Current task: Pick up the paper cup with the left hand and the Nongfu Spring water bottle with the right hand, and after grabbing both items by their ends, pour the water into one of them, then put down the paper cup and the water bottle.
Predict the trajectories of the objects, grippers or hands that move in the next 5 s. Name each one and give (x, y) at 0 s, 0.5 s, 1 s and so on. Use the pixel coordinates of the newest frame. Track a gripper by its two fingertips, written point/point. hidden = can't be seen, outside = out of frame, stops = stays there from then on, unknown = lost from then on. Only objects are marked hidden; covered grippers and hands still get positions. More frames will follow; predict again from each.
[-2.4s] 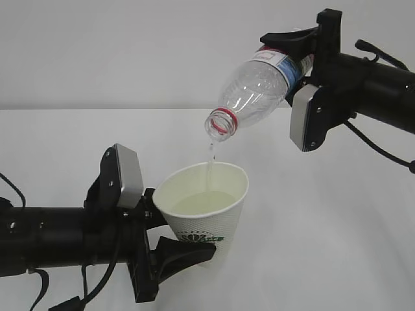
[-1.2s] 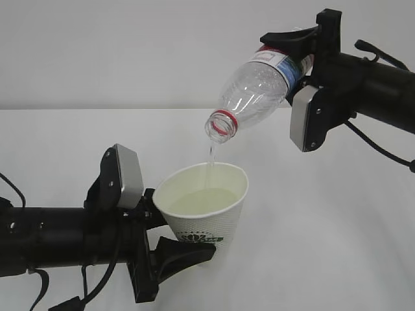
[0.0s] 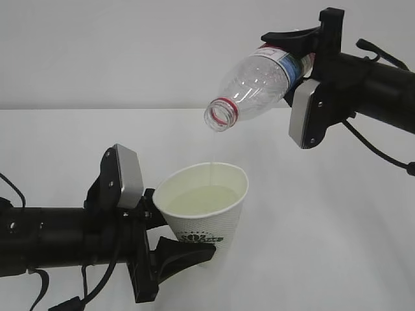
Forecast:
clear plastic water bottle with red label: (263, 82) (265, 70) (268, 61) (271, 52) (276, 43) (284, 35) (290, 30) (294, 27) (304, 22) (314, 17) (324, 12)
robot's right gripper: (265, 71)/(268, 40) (264, 70)/(270, 38) (265, 61)/(276, 29) (265, 61)/(277, 28) (264, 62)/(278, 30) (263, 60)/(281, 31) (265, 57)/(285, 30) (266, 61)/(286, 39) (265, 59)/(286, 40) (269, 57)/(290, 39) (295, 44)/(320, 32)

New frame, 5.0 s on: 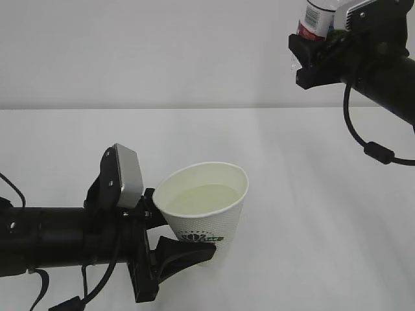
clear plastic water bottle with red label: (324, 12) (348, 18) (372, 24) (378, 31) (384, 38) (379, 54) (370, 74) (361, 92) (356, 102) (355, 109) (354, 112)
robot's right gripper: (295, 44)/(320, 32) (312, 48)/(338, 40) (347, 47)/(374, 41) (365, 48)/(392, 43) (363, 59)/(390, 55) (352, 83)/(377, 78) (342, 100)/(367, 96) (336, 119)/(359, 115) (332, 125)/(355, 121) (331, 124)/(356, 119) (328, 122)/(361, 116)

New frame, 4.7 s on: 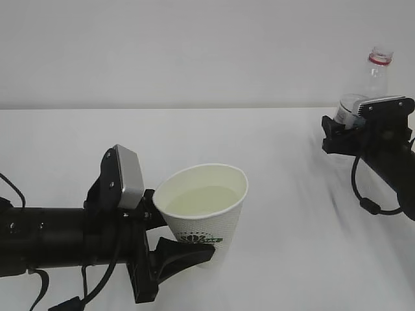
white paper cup with green logo: (203, 210) (203, 211) (202, 209) (201, 207) (201, 206) (201, 203) (201, 197) (195, 181) (173, 146) (148, 130) (105, 115)
robot's left gripper: (196, 218)/(208, 248) (196, 219)/(207, 248) (194, 217)/(206, 246) (194, 216)/(206, 244) (194, 215)/(206, 244) (196, 211)/(208, 239) (196, 210)/(209, 239) (190, 190)/(206, 215) (168, 160)/(188, 178) (143, 146)/(164, 159) (101, 132)/(124, 141)
robot's right gripper: (328, 123)/(360, 118) (330, 120)/(364, 115) (331, 104)/(366, 97) (339, 78)/(376, 70) (348, 90)/(386, 81) (360, 97)/(399, 88) (368, 115)/(408, 106) (371, 120)/(411, 112) (370, 120)/(410, 112) (368, 120)/(408, 112) (367, 120)/(407, 112)

